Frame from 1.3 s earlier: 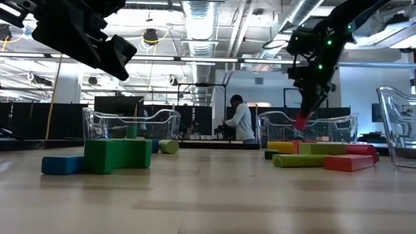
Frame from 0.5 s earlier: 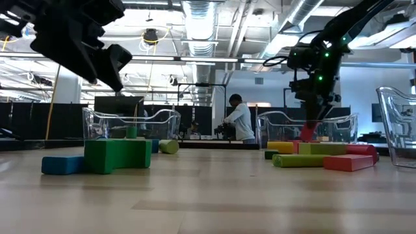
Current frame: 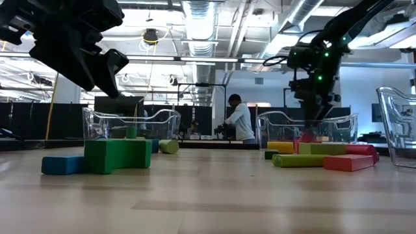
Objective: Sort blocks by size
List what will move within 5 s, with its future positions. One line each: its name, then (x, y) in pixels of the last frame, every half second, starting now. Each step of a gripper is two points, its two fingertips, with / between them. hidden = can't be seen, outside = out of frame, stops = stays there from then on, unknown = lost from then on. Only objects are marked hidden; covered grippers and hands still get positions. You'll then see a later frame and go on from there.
flat blue block: hidden hidden hidden hidden hidden hidden hidden hidden (148, 134) (152, 49) (140, 3)
robot's left gripper: (113, 95)/(92, 90) (119, 96)/(101, 96) (118, 100)/(100, 101) (120, 99)/(102, 100) (128, 100)/(112, 102) (145, 111)/(129, 115) (149, 142)/(133, 149) (143, 158)/(131, 161) (146, 141)/(138, 142) (160, 20)/(151, 17) outside
robot's right gripper: (305, 128)/(313, 126) (296, 108)/(304, 108) (287, 89)/(292, 91) (290, 71)/(288, 79) (287, 70)/(276, 80) (277, 53)/(264, 69) (278, 39)/(262, 57) (276, 39)/(261, 57) (281, 26)/(262, 46) outside outside

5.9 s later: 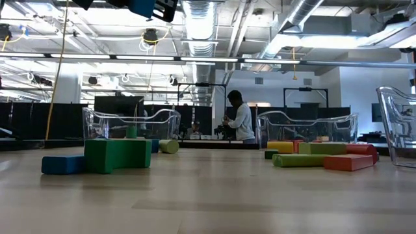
flat blue block: (142, 3) (141, 2) (146, 0) (155, 1) (149, 3) (144, 4) (162, 8) (235, 18) (342, 31) (408, 48) hidden
robot's left gripper: outside outside outside outside outside outside outside (136, 22)/(108, 5) (78, 61)/(49, 49) (51, 78)/(15, 66) (50, 82)/(15, 71)
robot's right gripper: outside outside outside outside outside outside outside outside (339, 18)/(330, 23) outside/(408, 42) outside

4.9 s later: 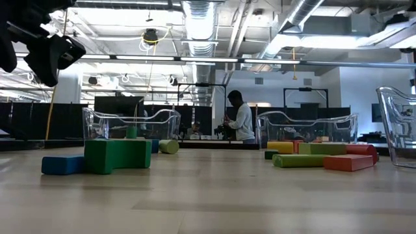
robot's left gripper: (50, 82)/(15, 71) (50, 83)/(15, 72) (50, 82)/(15, 72) (50, 82)/(15, 71) (52, 83)/(18, 74) (49, 86)/(15, 76) (29, 91)/outside (4, 105)/outside outside outside outside
robot's right gripper: outside outside outside outside outside outside (398, 30)/(377, 48) (374, 12)/(353, 34) (367, 10)/(345, 31) (342, 17)/(324, 33) (332, 21)/(317, 36)

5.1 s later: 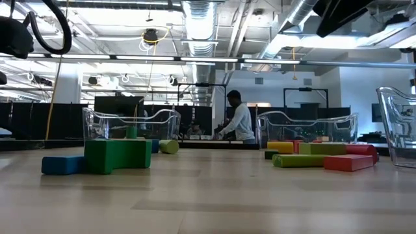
robot's left gripper: outside outside (3, 99)/outside outside outside outside (71, 110)/(61, 114) outside outside outside outside
robot's right gripper: (332, 21)/(316, 36) (329, 16)/(314, 32) (325, 8)/(309, 26) (326, 6)/(310, 24) (325, 5)/(309, 23) (323, 1)/(307, 20) outside/(303, 15) outside outside outside outside

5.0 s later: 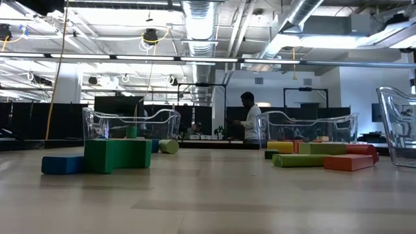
plain wooden cylinder: hidden hidden hidden hidden hidden hidden hidden (159, 69) (156, 89) (164, 102) (156, 117)
robot's left gripper: outside outside outside outside outside outside (105, 73)/(94, 70) (105, 83)/(94, 80) stops
robot's right gripper: outside outside outside outside outside/(154, 0) outside/(156, 7) (158, 43)/(162, 48) (143, 76)/(148, 80) (148, 97)/(153, 101) (156, 106)/(161, 110) (154, 106)/(161, 111)

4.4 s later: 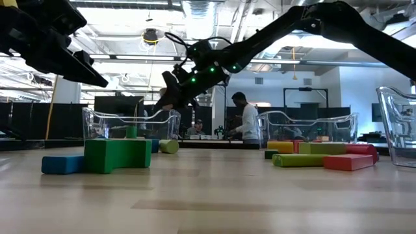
plain wooden cylinder: (166, 99) (158, 114) (150, 129) (144, 140) stops
robot's left gripper: (105, 83)/(94, 79) (105, 83)/(94, 79) (104, 83)/(94, 80) (104, 84)/(93, 81) (101, 89)/(91, 86) (102, 88)/(90, 86) (107, 86)/(97, 85) (121, 88)/(115, 88) (140, 101)/(136, 102) (163, 111)/(159, 114) (140, 129)/(134, 131)
robot's right gripper: (155, 105)/(161, 109) (155, 107)/(161, 111) (154, 106)/(162, 111) (153, 101)/(161, 107) (157, 61)/(162, 67) (200, 34)/(201, 41) (246, 59)/(240, 62) (267, 89)/(261, 86) (253, 76)/(251, 69) (266, 77)/(264, 70) (285, 67)/(282, 59)

